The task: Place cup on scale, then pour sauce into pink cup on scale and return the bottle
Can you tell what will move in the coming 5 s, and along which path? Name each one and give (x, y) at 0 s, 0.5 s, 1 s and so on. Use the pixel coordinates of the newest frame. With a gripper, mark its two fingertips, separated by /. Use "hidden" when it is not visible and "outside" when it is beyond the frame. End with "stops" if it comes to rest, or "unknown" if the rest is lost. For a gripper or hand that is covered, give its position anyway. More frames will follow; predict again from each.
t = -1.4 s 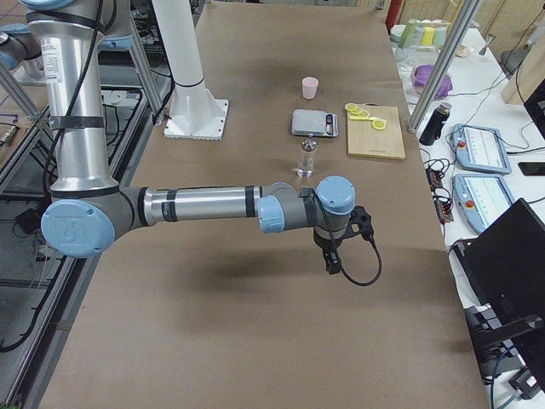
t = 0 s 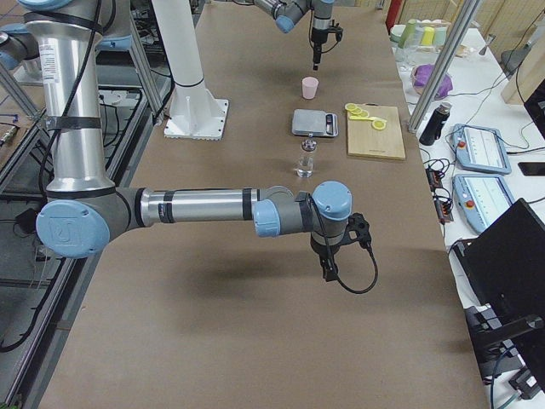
pink cup: (310, 88) (310, 88) (310, 88) (310, 88) (312, 87) (317, 86) (316, 92) (313, 101) (311, 108) stops
robot's left gripper: (312, 69)/(312, 77) (308, 76)/(307, 83) (308, 84)/(308, 88) (308, 87)/(308, 87) (308, 84)/(308, 84) (313, 82)/(313, 82) (314, 92)/(314, 92) (309, 103)/(309, 103) (307, 108)/(307, 108) (306, 109)/(306, 110) (306, 100)/(309, 109)

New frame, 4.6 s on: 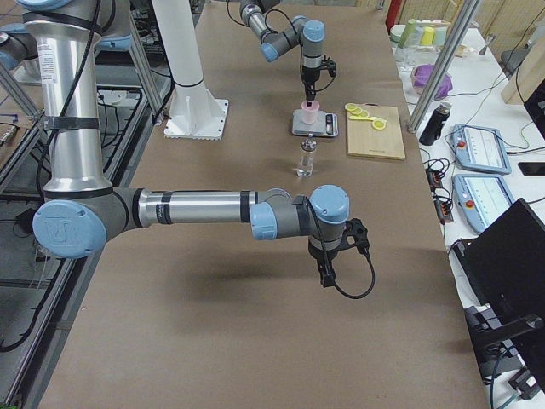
robot's left gripper: (307, 109)/(307, 110) (306, 96)/(308, 106) (312, 76)/(315, 85) (322, 54)/(324, 61) (328, 42)/(329, 50) (333, 30)/(332, 38) (334, 25)/(330, 32) stops
robot's right gripper: (317, 253)/(325, 282) (319, 243)/(328, 271) (316, 233)/(327, 259) (313, 221)/(326, 245) (314, 181)/(326, 203) (312, 161)/(327, 180) (311, 157)/(329, 173) (304, 158)/(320, 173) (299, 158)/(316, 171) (299, 157)/(313, 168) (295, 159)/(309, 169)

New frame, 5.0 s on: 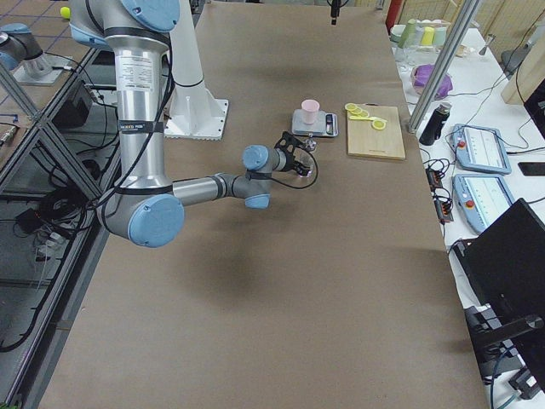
clear glass sauce bottle: (307, 158) (307, 158) (307, 158) (307, 158) (307, 158) (307, 158) (307, 158) (309, 157) (313, 154) (317, 144) (320, 133)
robot's left gripper: (334, 22)/(331, 30) (335, 22)/(332, 30) (335, 22)/(332, 30) (335, 22)/(332, 30) (335, 22)/(332, 30) (335, 22)/(332, 30) (335, 22)/(332, 30) (335, 22)/(332, 30) (335, 22)/(332, 30) (338, 15)/(334, 23) (337, 8)/(332, 15)
robot's right gripper: (295, 159)/(308, 169) (294, 159)/(307, 170) (293, 155)/(307, 169) (293, 157)/(306, 171) (295, 157)/(309, 170) (299, 155)/(313, 169) (301, 156)/(315, 169) (306, 157)/(316, 167) (311, 154)/(320, 163) (318, 144)/(328, 153) (321, 132)/(330, 139)

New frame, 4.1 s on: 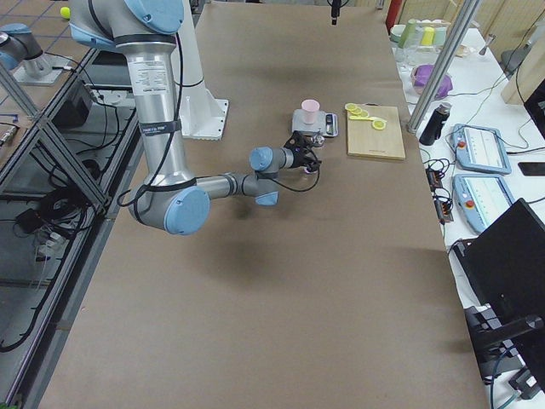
clear glass sauce bottle: (313, 154) (317, 143) (321, 131) (324, 120) stops
robot's left gripper: (335, 22)/(332, 30) (339, 14)/(335, 22) (336, 7)/(331, 14) (330, 2)/(323, 8) (324, 4)/(318, 9) stops
robot's right gripper: (311, 153)/(321, 163) (319, 142)/(328, 151) (321, 132)/(331, 138) (320, 126)/(330, 127) (315, 128)/(327, 125) (315, 126)/(326, 120) (319, 126)/(330, 118) stops

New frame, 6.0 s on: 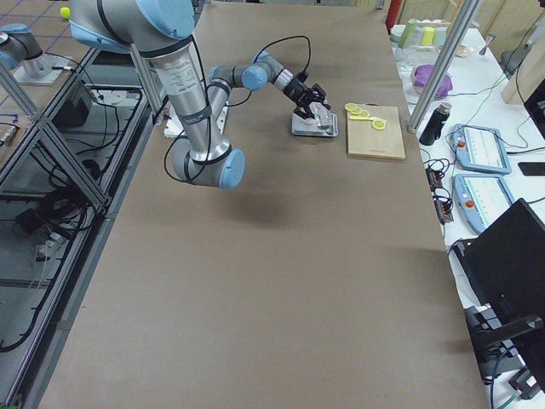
clear glass sauce bottle: (320, 114) (320, 113) (320, 106) (320, 99) (322, 109) (323, 122) (321, 134) (318, 146) (315, 157) stops
robot's left gripper: (322, 2)/(316, 7) (324, 1)/(318, 7) (326, 1)/(319, 6) (327, 1)/(321, 6) outside/(326, 5) stops
robot's right gripper: (321, 122)/(330, 112) (320, 121)/(330, 110) (318, 111)/(328, 104) (317, 110)/(327, 110) (320, 110)/(328, 117) (322, 124)/(329, 134) (321, 145)/(328, 156) (318, 153)/(325, 163) (313, 156)/(320, 166) stops

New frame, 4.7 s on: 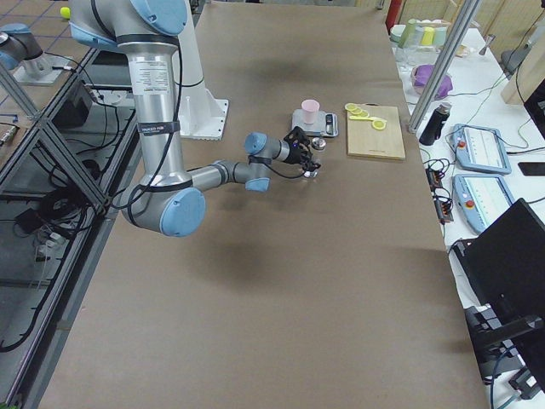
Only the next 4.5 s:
robot's left gripper: (334, 0)/(328, 6) (335, 0)/(328, 6) outside/(328, 5) outside/(329, 5) outside/(329, 5) outside/(328, 5) outside/(328, 4) outside/(328, 1) outside outside
robot's right gripper: (313, 156)/(320, 167) (310, 153)/(320, 167) (307, 155)/(317, 169) (301, 157)/(311, 172) (291, 167)/(301, 183) (306, 176)/(314, 196) (333, 202)/(340, 224) (337, 226)/(342, 252) (324, 245)/(329, 272) (315, 254)/(321, 281)

